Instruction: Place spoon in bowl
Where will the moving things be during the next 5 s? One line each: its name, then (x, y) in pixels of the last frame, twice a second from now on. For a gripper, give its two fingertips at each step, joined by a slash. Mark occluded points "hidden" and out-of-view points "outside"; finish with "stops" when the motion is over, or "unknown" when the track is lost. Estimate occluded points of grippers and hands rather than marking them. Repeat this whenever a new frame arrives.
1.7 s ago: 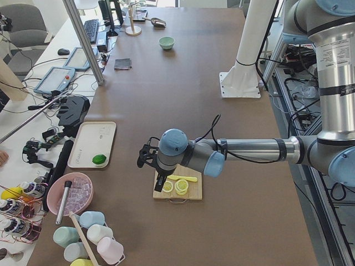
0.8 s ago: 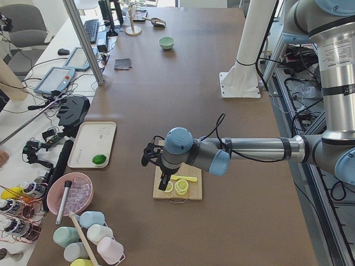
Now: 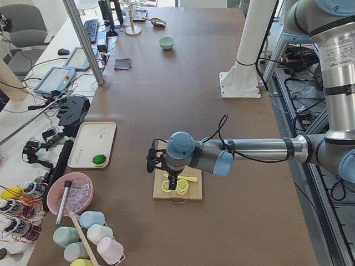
light green bowl: (166, 43) (166, 43) (166, 43) (166, 43) (166, 43) (166, 43) (166, 43) (167, 43) (167, 43) (170, 47) (176, 61)
left gripper: (172, 190)/(172, 187) (167, 184)/(167, 182) (161, 179)/(162, 176) (158, 171)/(159, 168) (157, 160)/(158, 158) (158, 156)/(159, 154) (159, 152)/(159, 150) (159, 150)/(160, 149) (160, 151)/(160, 149) (162, 152)/(162, 150) (169, 156)/(169, 153)
right gripper: outside outside outside outside (176, 10)/(177, 9) (173, 21)/(174, 20) (170, 33)/(171, 31) (169, 38)/(169, 36) (168, 39)/(169, 37) (170, 44)/(171, 42) (177, 58)/(178, 56)

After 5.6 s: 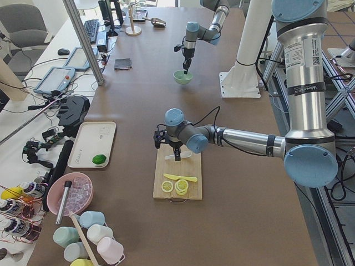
white spoon: (180, 155) (179, 154) (179, 153) (179, 152) (178, 138) (178, 119) (181, 98) (184, 77) (184, 80) (184, 83) hidden
left gripper: (177, 161)/(177, 156) (177, 159)/(177, 155) (176, 158)/(176, 154) (176, 156)/(176, 154) (175, 142)/(175, 139) (176, 123)/(177, 120) (179, 100)/(180, 98) (182, 77)/(184, 76) (180, 81)/(181, 79) (177, 85)/(178, 83) (160, 113)/(159, 111)
right gripper: (185, 74)/(186, 73) (184, 74)/(186, 72) (183, 75)/(186, 72) (183, 75)/(185, 72) (180, 71)/(184, 68) (177, 61)/(181, 58) (174, 46)/(178, 43) (171, 32)/(174, 28) (171, 29)/(174, 26) (171, 27)/(174, 23) outside

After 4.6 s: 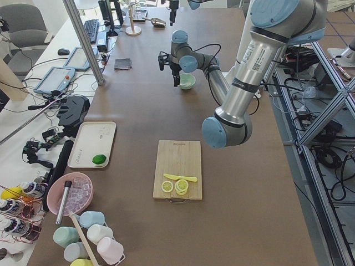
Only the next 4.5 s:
left gripper: (176, 86)/(177, 84) (155, 123)/(153, 120) (137, 160)/(133, 158) (135, 181)/(133, 178) (137, 196)/(138, 194) (140, 212)/(143, 209) (141, 213)/(145, 211) (143, 215)/(147, 212) stops

